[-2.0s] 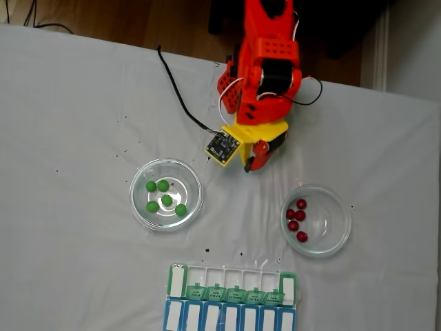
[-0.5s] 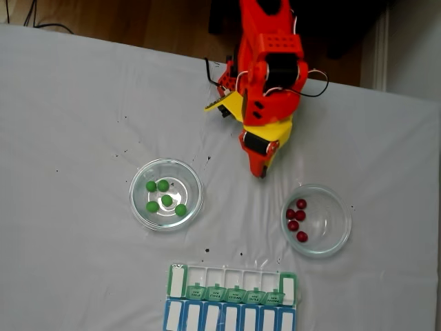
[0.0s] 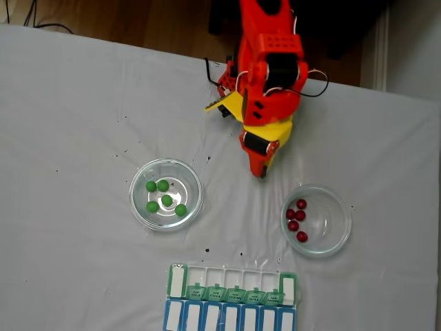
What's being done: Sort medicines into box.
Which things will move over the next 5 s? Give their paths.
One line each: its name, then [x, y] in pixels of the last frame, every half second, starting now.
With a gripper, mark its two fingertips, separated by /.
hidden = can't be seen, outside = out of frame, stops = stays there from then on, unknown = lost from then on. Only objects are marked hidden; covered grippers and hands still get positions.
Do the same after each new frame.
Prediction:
red and yellow gripper: [263, 177]/[260, 177] [271, 177]/[266, 178] [283, 186]/[280, 188] [295, 195]/[295, 198] [306, 207]/[308, 211] [310, 212]/[314, 218] [311, 213]/[316, 222] [310, 214]/[314, 223] [306, 215]/[311, 226] stops

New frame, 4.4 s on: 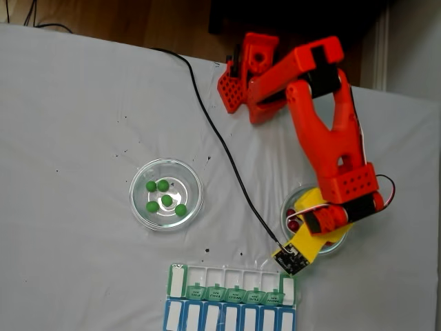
red and yellow gripper: [303, 216]/[309, 228] [304, 215]/[309, 227] [305, 213]/[310, 226] [305, 212]/[311, 225] [305, 212]/[311, 225] [305, 212]/[311, 225] [305, 212]/[311, 225] [308, 211]/[313, 224] [312, 210]/[318, 223] [316, 208]/[322, 222] [315, 208]/[321, 222]

